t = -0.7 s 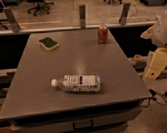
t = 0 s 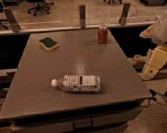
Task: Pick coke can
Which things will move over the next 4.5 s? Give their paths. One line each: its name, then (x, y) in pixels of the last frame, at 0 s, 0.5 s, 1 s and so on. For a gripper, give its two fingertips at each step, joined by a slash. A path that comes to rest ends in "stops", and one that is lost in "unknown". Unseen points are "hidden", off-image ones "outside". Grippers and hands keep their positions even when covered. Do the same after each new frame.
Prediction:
red coke can: (103, 34) (103, 34) (103, 34) (103, 34) (103, 34) (103, 34) (103, 34) (102, 35) (98, 36) (94, 32)
robot gripper: (144, 78)/(140, 35) (131, 63)/(132, 29) (115, 49)/(122, 23) (114, 48)/(122, 23) (110, 46)/(118, 24) (104, 44)/(111, 26) (98, 42)/(105, 28) (94, 39)/(100, 29) (92, 35)/(96, 30) (89, 31)/(92, 26)

